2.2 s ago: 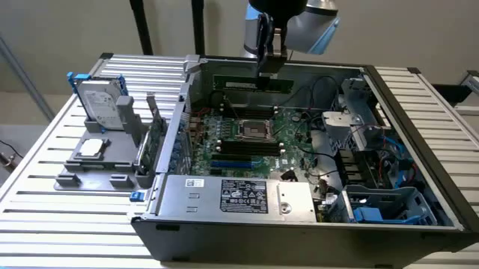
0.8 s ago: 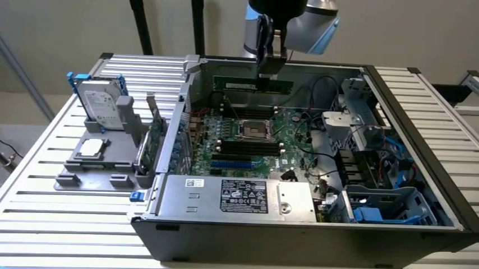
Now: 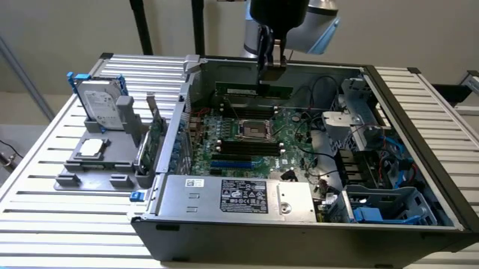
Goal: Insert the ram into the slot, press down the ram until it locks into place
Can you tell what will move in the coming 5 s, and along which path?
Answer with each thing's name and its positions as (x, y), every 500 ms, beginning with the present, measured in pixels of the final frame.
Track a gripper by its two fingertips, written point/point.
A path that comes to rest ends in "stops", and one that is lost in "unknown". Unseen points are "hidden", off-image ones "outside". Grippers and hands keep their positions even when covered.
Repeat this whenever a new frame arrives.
green RAM stick: (254, 91) (255, 95) (257, 98) (259, 102) (260, 105) (259, 109) (259, 113) (258, 116) (258, 119) (257, 122) (256, 126)
gripper: (262, 85)/(263, 86) (265, 89)/(265, 90) (267, 93)/(268, 94) (268, 96)/(268, 97) (267, 100)/(268, 101) (267, 104)/(267, 105) (266, 107)/(266, 108) (265, 111)/(265, 112) (264, 114)/(264, 115) (263, 117)/(264, 118) (263, 121)/(263, 122)

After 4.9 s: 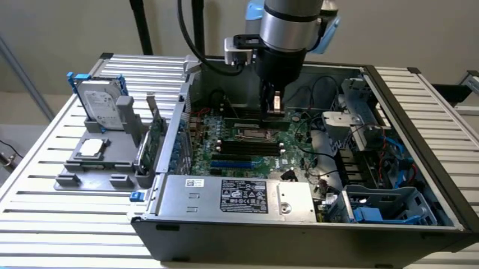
green RAM stick: (256, 125) (255, 129) (254, 132) (254, 135) (253, 137) (253, 138) (253, 139) stops
gripper: (263, 120)/(263, 121) (262, 123)/(262, 124) (260, 127)/(260, 129) (259, 130)/(259, 131) (258, 133)/(258, 134) (258, 134)/(258, 135) (258, 134)/(258, 135) (257, 137)/(257, 138) stops

